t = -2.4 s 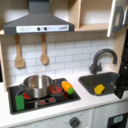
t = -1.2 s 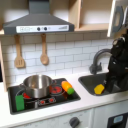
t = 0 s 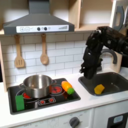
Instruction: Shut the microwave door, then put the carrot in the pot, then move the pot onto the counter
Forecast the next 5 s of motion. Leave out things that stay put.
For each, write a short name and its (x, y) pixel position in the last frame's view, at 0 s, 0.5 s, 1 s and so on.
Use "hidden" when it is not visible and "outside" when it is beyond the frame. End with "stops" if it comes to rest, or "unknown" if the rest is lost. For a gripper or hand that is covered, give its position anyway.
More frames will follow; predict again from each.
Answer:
gripper: (88, 75) (78, 68) (70, 56) (65, 48) (60, 44) (57, 42) (56, 42) (56, 39) (55, 35) (54, 33) (54, 35)

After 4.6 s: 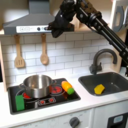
gripper: (54, 33) (54, 37) (55, 44) (57, 48) (62, 51) (73, 57) (84, 63) (95, 69) (106, 74) (113, 80) (118, 84)

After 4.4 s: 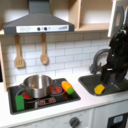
gripper: (111, 79) (117, 84) (121, 86) (123, 87) (124, 89) (123, 87) (122, 83) (123, 79) (123, 77) (121, 72) (118, 65)

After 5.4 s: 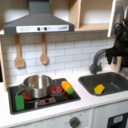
white microwave door: (119, 16) (115, 15) (113, 15) (110, 15) (108, 14) (106, 14) (105, 14) stops
gripper: (116, 61) (108, 58) (101, 56) (96, 53) (92, 51) (88, 50) (86, 49) (85, 48) (85, 51) (84, 58) (82, 64)

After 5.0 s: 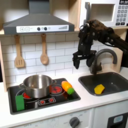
gripper: (82, 64) (75, 66) (72, 62) (74, 48) (83, 40) (87, 36) (89, 31) (90, 24) (91, 19) (89, 17) (88, 18)

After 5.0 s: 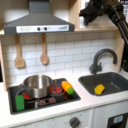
gripper: (88, 18) (89, 21) (92, 23) (91, 34) (89, 51) (87, 64) (81, 70) (76, 74) (72, 76) (70, 79) (67, 83)

